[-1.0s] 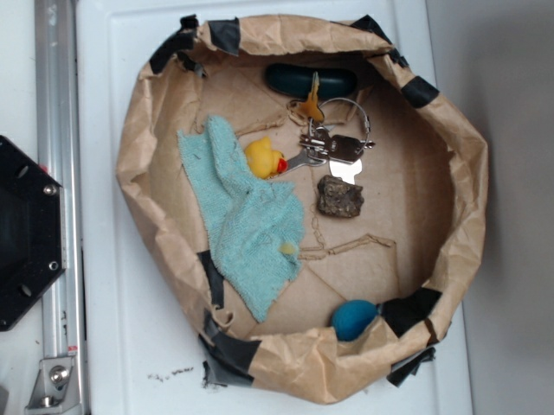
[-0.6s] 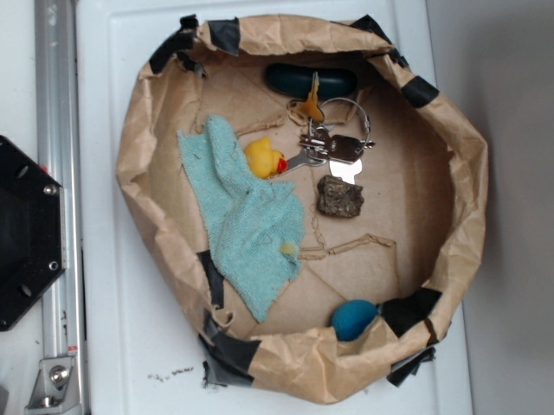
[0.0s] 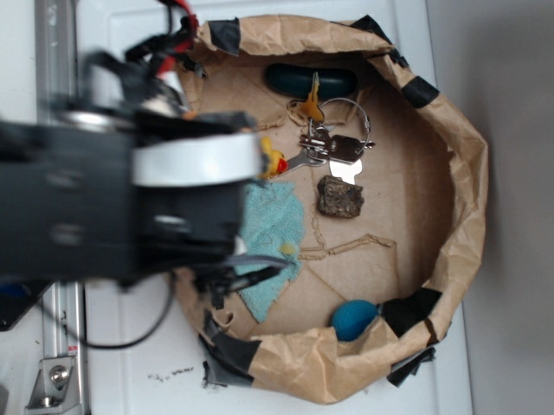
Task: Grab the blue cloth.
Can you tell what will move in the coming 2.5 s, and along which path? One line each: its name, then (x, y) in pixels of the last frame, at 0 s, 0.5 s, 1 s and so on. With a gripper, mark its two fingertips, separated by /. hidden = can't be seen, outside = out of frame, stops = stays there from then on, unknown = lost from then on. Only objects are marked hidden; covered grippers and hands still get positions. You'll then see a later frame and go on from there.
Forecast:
light blue cloth: (243, 218) (243, 218) (248, 220) (252, 225) (250, 229) (248, 230)
yellow rubber duck: (264, 159) (265, 158) (282, 157) (295, 164) stops
blue ball: (357, 324) (357, 324) (342, 320) (325, 316) (324, 311) (326, 303)
black robot gripper: (187, 126)/(216, 272) (218, 148)/(252, 268) (248, 162)/(271, 273) (260, 171)/(277, 287) (258, 177)/(275, 297) (252, 180)/(269, 300)

